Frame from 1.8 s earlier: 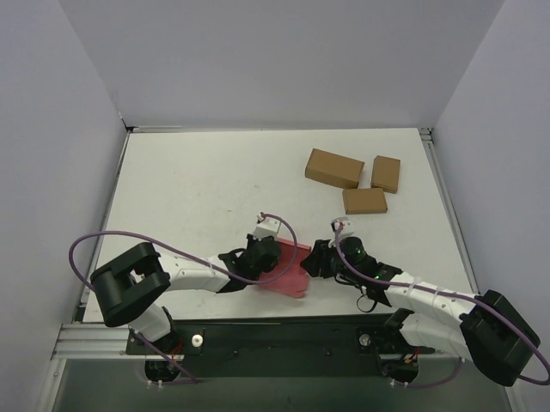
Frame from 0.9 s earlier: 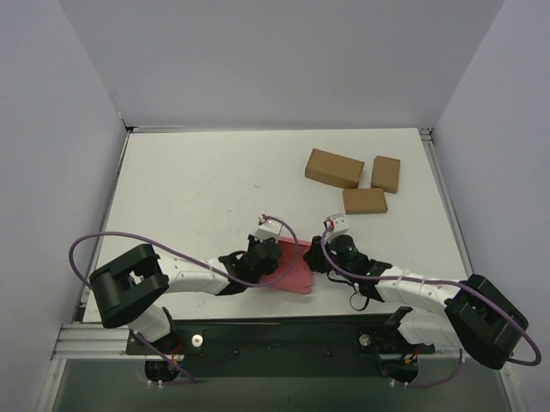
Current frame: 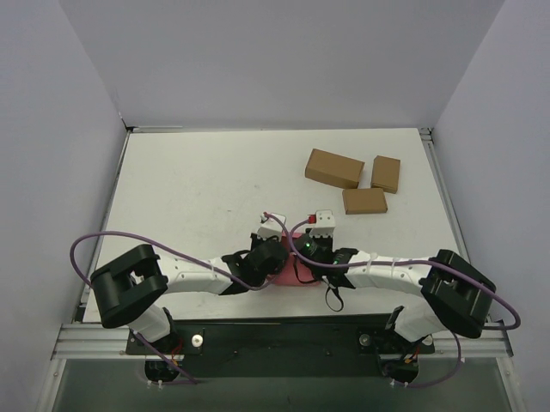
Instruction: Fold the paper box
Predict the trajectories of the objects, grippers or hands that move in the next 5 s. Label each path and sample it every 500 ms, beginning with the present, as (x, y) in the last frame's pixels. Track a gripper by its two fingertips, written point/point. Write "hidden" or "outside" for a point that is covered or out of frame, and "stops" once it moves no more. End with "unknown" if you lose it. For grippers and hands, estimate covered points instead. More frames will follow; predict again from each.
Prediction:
pink paper box: (293, 261) (294, 261) (295, 263) (296, 261) (295, 262) (290, 264) (287, 265) (286, 264) (285, 263) (275, 247) (269, 238)
robot's left gripper: (269, 243)/(272, 244) (271, 244)/(274, 245) (268, 243)/(274, 245) (262, 239)/(277, 245) (237, 233)/(256, 240) (236, 241)/(255, 249) (244, 246)/(263, 254) (242, 239)/(261, 243) (262, 230)/(281, 235) (255, 268)/(273, 273) (233, 238)/(251, 238)
robot's right gripper: (313, 245)/(315, 245) (317, 246)/(318, 247) (314, 249)/(316, 249) (316, 250)/(317, 250) (313, 252)/(314, 252) (308, 259)/(311, 259) (300, 248)/(318, 244) (334, 245)/(353, 246) (305, 283)/(322, 283) (293, 239)/(309, 240) (306, 243)/(323, 243)

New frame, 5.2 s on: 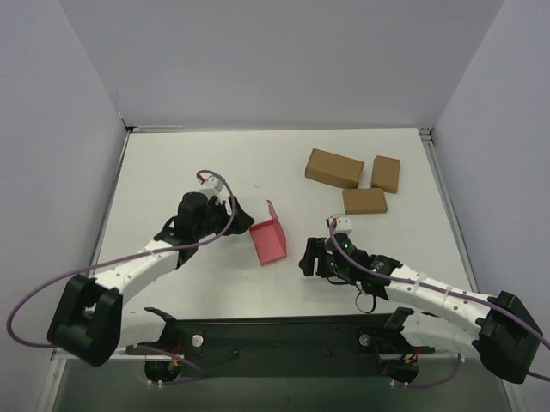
pink paper box: (269, 238) (269, 238) (287, 251) (290, 254) (290, 254) (290, 254) (292, 254) (294, 250) (299, 246) (298, 243) (294, 240)
robot's left gripper: (235, 219)/(254, 219) (255, 217)/(265, 217) (261, 250)/(271, 252) (252, 234)/(266, 243) (261, 228)/(274, 240) (268, 228)/(277, 238) (272, 231)/(275, 235) (276, 234)/(277, 234) (283, 234)/(283, 234) (280, 227)/(281, 227) (276, 225)/(277, 225)
robot's right gripper: (302, 263)/(317, 262) (296, 271)/(309, 270) (300, 265)/(315, 264) (324, 255)/(338, 254) (315, 260)/(329, 257) (312, 253)/(322, 252) (314, 252)/(319, 251) (317, 251)/(317, 251) (322, 249)/(322, 249) (319, 240)/(319, 240) (315, 233)/(315, 233)

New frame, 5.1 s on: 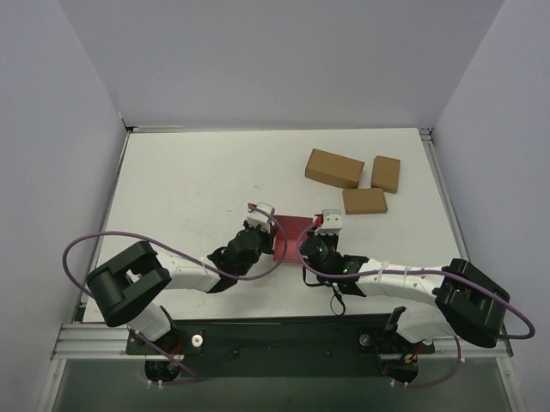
pink paper box: (294, 239) (294, 247) (296, 254) (297, 257) (291, 254) (284, 249) (291, 249) (300, 250) (302, 257) stops
robot's left gripper: (276, 227)/(277, 227) (277, 236)/(278, 236) (278, 244)/(279, 245) (282, 247)/(283, 247) (275, 240)/(275, 240) (268, 238)/(268, 238) (271, 239)/(271, 240) (278, 246)/(278, 246) (279, 248)/(279, 249) stops
robot's right gripper: (315, 234)/(315, 234) (316, 244)/(316, 244) (318, 249)/(318, 249) (321, 252)/(321, 252) (312, 249)/(312, 249) (306, 244)/(306, 244) (305, 249)/(310, 248) (312, 250)/(334, 250) (319, 240)/(340, 234) (318, 248)/(336, 239) (318, 243)/(324, 239)

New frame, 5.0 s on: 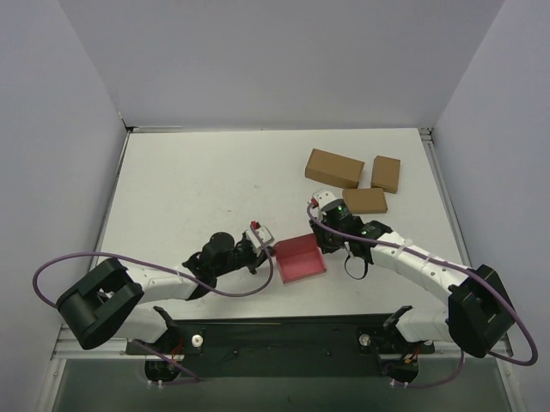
pink paper box: (300, 258) (292, 250) (287, 245) (291, 248) (293, 251) (294, 253) (295, 255) (296, 255) (299, 255) (301, 257) (300, 260)
robot's left gripper: (276, 250)/(276, 250) (270, 236)/(271, 237) (275, 231)/(275, 231) (279, 236)/(279, 236) (278, 240)/(279, 240) (278, 242)/(279, 242) (278, 247)/(279, 247) (279, 251)/(279, 252) stops
robot's right gripper: (319, 242)/(322, 240) (314, 243)/(314, 243) (314, 244)/(314, 244) (318, 246)/(318, 246) (318, 248)/(318, 248) (317, 247)/(318, 247) (318, 249)/(318, 249) (318, 255)/(318, 255) (316, 267)/(322, 267) (325, 264)/(331, 264) (305, 249)/(310, 250)

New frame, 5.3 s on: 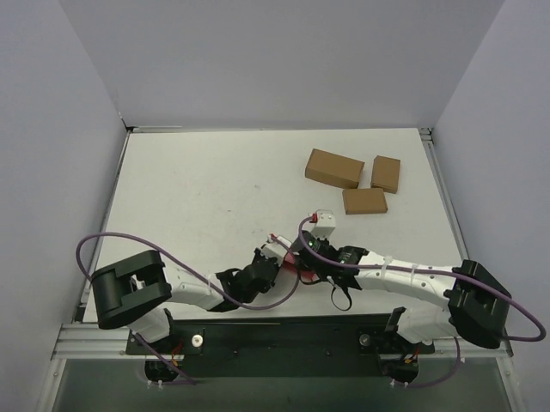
pink paper box: (300, 262) (298, 261) (295, 260) (294, 260) (295, 260) (297, 259) (299, 258) (300, 257) (302, 257) hidden (291, 269)
robot's left gripper: (273, 257)/(279, 260) (263, 263)/(278, 275) (255, 269)/(270, 283) (259, 244)/(274, 249) (271, 249)/(282, 253) (263, 232)/(279, 237) (234, 212)/(255, 214) (219, 206)/(239, 206) (218, 209)/(237, 210) (223, 215)/(240, 218) (255, 236)/(264, 249)
robot's right gripper: (297, 255)/(301, 255) (294, 257)/(297, 257) (294, 256)/(297, 256) (295, 258)/(298, 258) (292, 260)/(303, 260) (291, 271)/(310, 258) (282, 276)/(297, 259) (286, 273)/(293, 263) (295, 266)/(295, 266) (291, 258)/(292, 257) (290, 265)/(290, 265)

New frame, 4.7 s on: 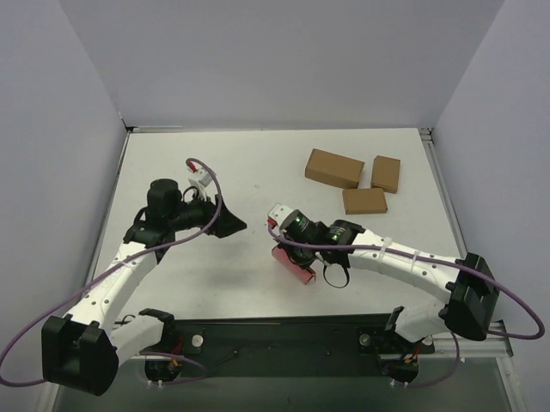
pink paper box: (295, 262) (287, 275) (280, 287) (281, 287) (283, 287) (285, 282) (285, 280) (284, 280) stops
robot's left gripper: (233, 218)/(247, 225) (259, 242)/(267, 257) (263, 249)/(269, 263) (266, 257)/(268, 262) (268, 262)/(268, 262) stops
robot's right gripper: (295, 257)/(295, 257) (286, 272)/(286, 272) (284, 276)/(284, 276) (284, 276)/(284, 276) (286, 276)/(286, 276) (300, 256)/(313, 246) (310, 263)/(318, 257) (310, 272)/(316, 268) (312, 272)/(313, 272) stops

